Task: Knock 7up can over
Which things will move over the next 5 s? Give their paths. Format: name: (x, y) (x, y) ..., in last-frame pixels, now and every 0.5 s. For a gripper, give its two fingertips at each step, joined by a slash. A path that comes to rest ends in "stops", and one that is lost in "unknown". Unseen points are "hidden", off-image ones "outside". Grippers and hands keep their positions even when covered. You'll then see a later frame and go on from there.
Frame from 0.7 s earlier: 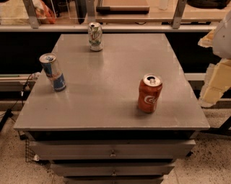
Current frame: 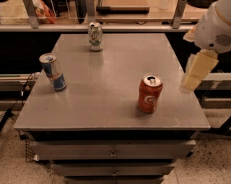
robot gripper: (184, 91)/(184, 38) (164, 78)/(166, 36) (144, 64)/(148, 33) (126, 54)/(132, 31) (113, 49)/(119, 30) (100, 45)/(107, 28) (93, 43)/(100, 28) (89, 42)/(97, 29) (89, 39)/(95, 29) (91, 37)/(95, 31) (93, 37)/(97, 31)

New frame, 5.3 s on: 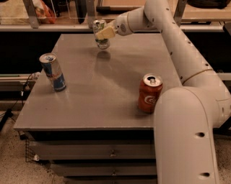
green and white 7up can: (101, 34) (106, 39) (111, 47) (113, 47) (114, 47) (113, 45) (111, 46) (98, 54) (83, 52) stops
robot gripper: (96, 37)/(99, 31) (103, 43)/(104, 35) (110, 52)/(108, 42) (113, 53)/(110, 42) (116, 53)/(112, 42) (115, 52)/(109, 40) (114, 53)/(106, 36) (123, 58)/(102, 29) (129, 60)/(102, 29) (135, 60)/(115, 28) (140, 59)/(128, 27)

